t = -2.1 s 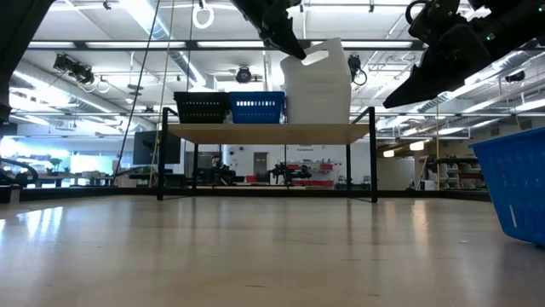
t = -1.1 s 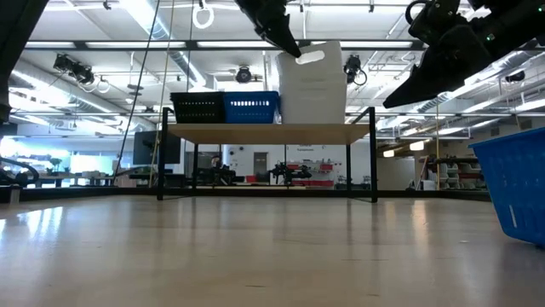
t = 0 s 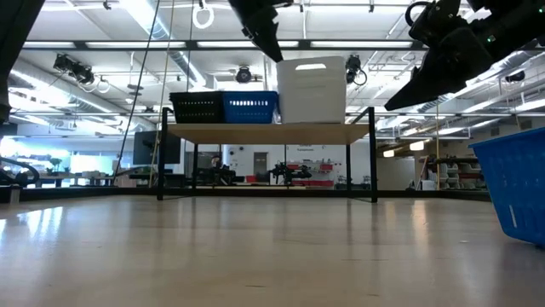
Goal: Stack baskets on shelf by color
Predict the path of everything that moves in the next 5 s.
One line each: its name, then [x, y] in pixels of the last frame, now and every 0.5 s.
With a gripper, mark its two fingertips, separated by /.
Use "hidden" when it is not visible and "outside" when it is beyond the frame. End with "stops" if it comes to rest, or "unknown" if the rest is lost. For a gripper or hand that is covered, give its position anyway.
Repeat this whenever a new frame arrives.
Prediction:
white plastic bin: [311, 91] [315, 88] [315, 88] [320, 88] [330, 89] [333, 89] [332, 90] [329, 92] stops
white plastic bin: [312, 101] [316, 98] [316, 98] [321, 98] [330, 99] [333, 99] [332, 100] stops
robot's left gripper: [280, 66]/[281, 66] [271, 52]/[272, 52] [269, 74]/[269, 74] [284, 77]/[284, 77] [293, 71]/[293, 70] [292, 66]/[292, 65] [278, 40]/[278, 39] [277, 33]/[278, 33] [255, 66]/[255, 66] [259, 102]/[259, 101] [276, 105]/[276, 105]
robot's right gripper: [388, 105]/[385, 109] [389, 107]/[386, 110] [388, 104]/[385, 108] [388, 105]/[385, 108] [388, 105]/[385, 109] [372, 91]/[373, 92] [357, 88]/[360, 90] [350, 88]/[354, 90] [345, 90]/[347, 93] [349, 81]/[348, 87] [356, 89]/[353, 95]

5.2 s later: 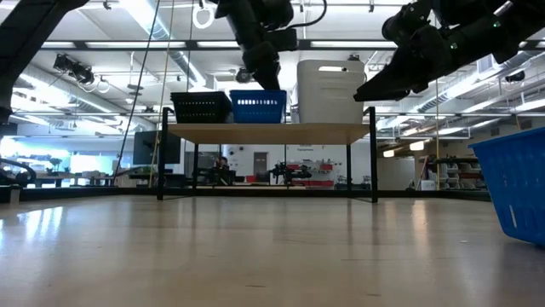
blue slotted basket: [523, 186] [523, 186] [523, 186] [523, 186] [523, 186] [523, 186] [523, 186] [507, 178] [391, 181] [342, 185] [341, 185]
robot's left gripper: [281, 103]/[281, 103] [283, 101]/[283, 100] [269, 62]/[269, 62] [270, 27]/[270, 27] [277, 37]/[277, 37] [247, 1]/[247, 0] outside outside outside stops
robot's right gripper: [357, 93]/[354, 98] [359, 96]/[356, 102] [360, 97]/[357, 104] [389, 109]/[382, 118] [433, 82]/[418, 98] [468, 77]/[447, 97] outside outside/[511, 216] [328, 172]/[326, 163] [333, 140]/[328, 138] [375, 130]/[357, 131]

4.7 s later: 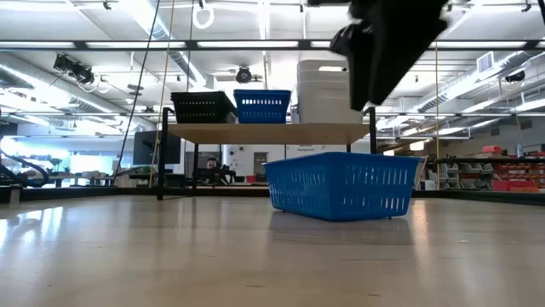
blue slotted basket: [341, 185] [341, 185] [341, 185] [302, 129] [260, 52] [258, 43] [264, 57] [264, 75] [263, 93] [262, 103] [262, 104]
robot's right gripper: [372, 107]/[355, 112] [387, 154]/[368, 153] [393, 197]/[378, 193] [338, 172]/[337, 171] [259, 68]/[259, 68] [252, 49]/[252, 49] [261, 68]/[261, 68] [264, 80]/[264, 80] [262, 79]/[263, 79] [259, 75]/[260, 77] [271, 76]/[271, 79]

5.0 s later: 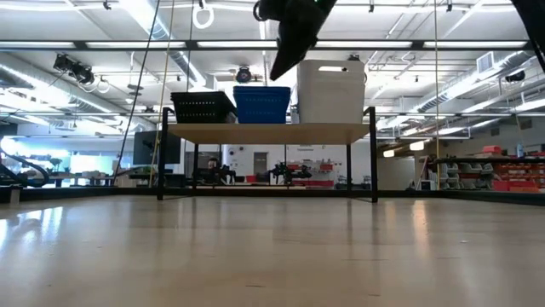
robot's left gripper: outside outside outside outside [160, 30]/[160, 29] [150, 51]/[150, 51] [144, 48]/[144, 47] [146, 53]/[146, 52] [147, 62]/[146, 61] stops
robot's right gripper: [271, 76]/[271, 79] [290, 29]/[291, 33] [334, 22]/[334, 22] [373, 57]/[373, 58] [407, 72]/[406, 73] [420, 80]/[419, 80] [416, 83]/[416, 83] [419, 106]/[418, 106] [415, 71]/[415, 71] [411, 56]/[411, 56] [411, 56]/[411, 57]

